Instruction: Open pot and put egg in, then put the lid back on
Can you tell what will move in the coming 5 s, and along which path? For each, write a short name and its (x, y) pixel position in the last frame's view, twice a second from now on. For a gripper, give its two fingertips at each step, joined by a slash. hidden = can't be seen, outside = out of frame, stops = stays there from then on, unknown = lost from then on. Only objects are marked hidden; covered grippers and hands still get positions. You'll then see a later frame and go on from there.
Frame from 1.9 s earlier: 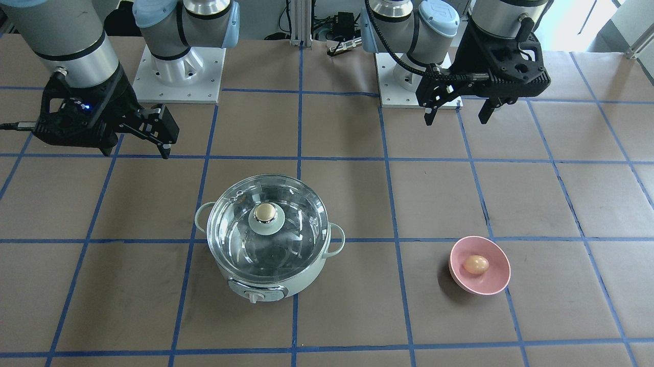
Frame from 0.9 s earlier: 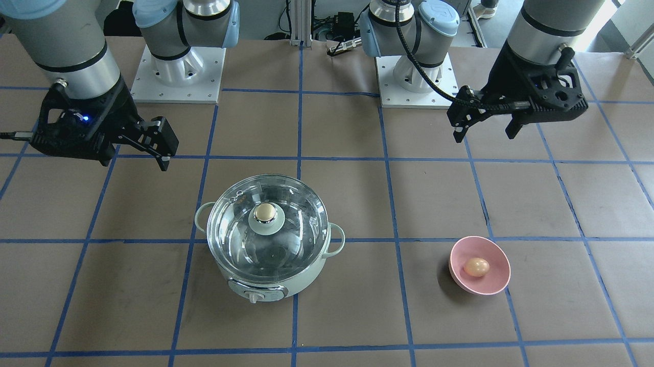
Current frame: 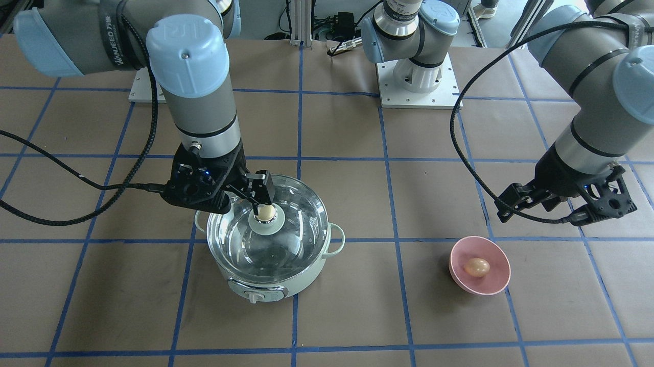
glass pot lid: (268, 226) (268, 226) (268, 226) (267, 227) (264, 228) (253, 228) (202, 227) (151, 225) (117, 225) stops
robot's left gripper: (543, 208)/(502, 219) (535, 226)/(502, 243) (528, 239)/(488, 241) (527, 259)/(486, 244) (519, 275)/(481, 249) (516, 285)/(481, 255) (507, 275)/(478, 244) (500, 275)/(474, 243) (495, 277)/(470, 245) (491, 278)/(466, 247) (487, 278)/(464, 248)
robot's right gripper: (256, 213)/(208, 204) (281, 214)/(236, 206) (284, 216)/(240, 209) (283, 219)/(242, 212) (275, 220)/(251, 216) (273, 218)/(248, 215) (231, 207)/(203, 207) (162, 205)/(131, 208) (126, 209)/(94, 214) stops

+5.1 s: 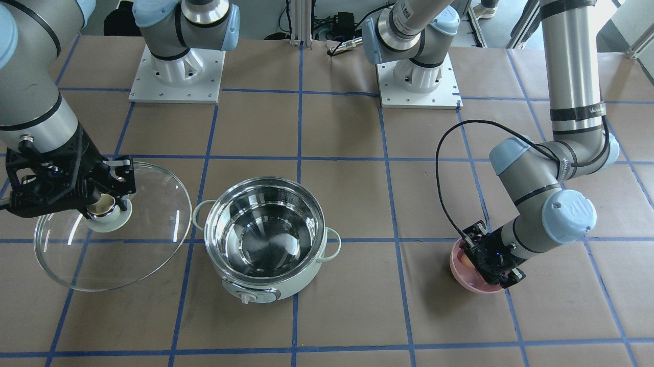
brown egg: (473, 262) (474, 265) (476, 267) hidden hidden hidden hidden (457, 233) (394, 214) (331, 195) hidden
robot's left gripper: (486, 278)/(464, 248) (479, 277)/(463, 257) (477, 278)/(464, 261) (484, 277)/(470, 262) (502, 273)/(485, 258) (515, 261)/(495, 248) (504, 255)/(481, 244) (472, 242)/(446, 235) (399, 210)/(374, 208) (339, 197)/(314, 199) (302, 218)/(279, 219)

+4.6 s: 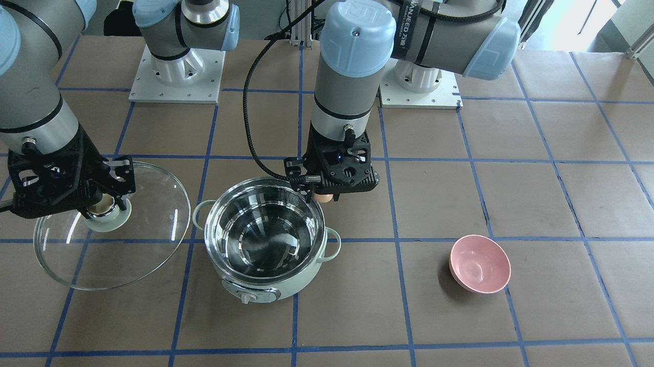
robot's left gripper: (333, 198)/(309, 201) (298, 219)/(275, 219) (284, 231)/(262, 230) (282, 238)/(261, 237) (282, 242)/(261, 241) (280, 241)/(260, 241) (275, 245)/(255, 244) (276, 243)/(256, 243) (280, 237)/(261, 237) (283, 236)/(259, 236) (284, 235)/(256, 235)

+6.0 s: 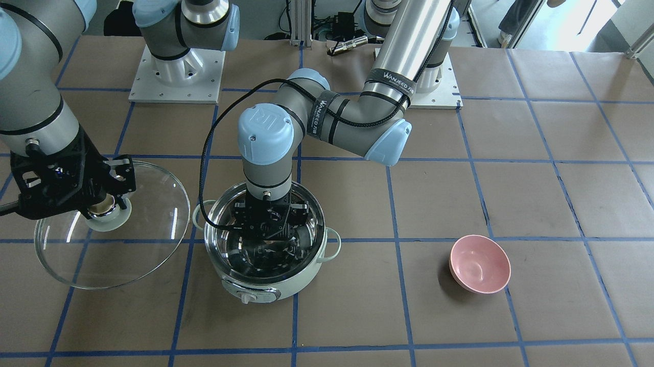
glass pot lid: (112, 225) (113, 224) (114, 223) (114, 222) (135, 219) (186, 223) (239, 226) (259, 228) stops
robot's left gripper: (288, 232)/(257, 232) (288, 231)/(256, 230) (291, 223)/(252, 222) (299, 211)/(258, 210) (362, 201)/(317, 203) (441, 182)/(396, 188) (475, 157)/(436, 162) (509, 148)/(455, 155) (513, 148)/(458, 155) (508, 147)/(455, 153) (500, 148)/(447, 152)
robot's right gripper: (123, 207)/(92, 216) (123, 208)/(91, 216) (124, 207)/(93, 215) (125, 206)/(94, 214) (144, 204)/(113, 210) (209, 202)/(181, 206) (259, 212)/(233, 215) (274, 215)/(249, 218) stops

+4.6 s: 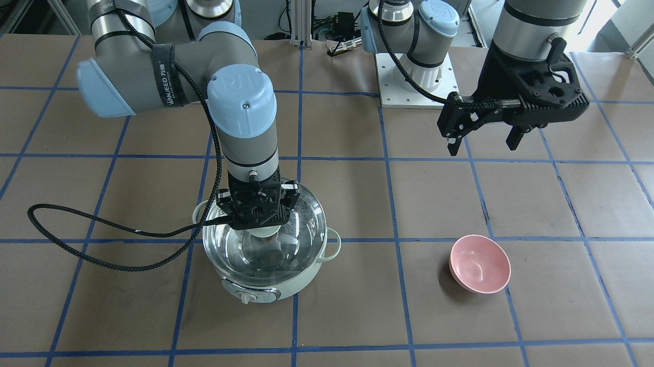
robot's left gripper: (507, 148)/(453, 153) (498, 148)/(445, 152) stops
robot's right gripper: (276, 219)/(251, 222) (276, 219)/(252, 222) (275, 217)/(251, 220) (275, 217)/(251, 220) (276, 217)/(252, 220) (276, 217)/(252, 220) (276, 217)/(252, 221) (282, 207)/(236, 216) (274, 201)/(227, 209) (208, 206)/(154, 209) (141, 175)/(84, 169)

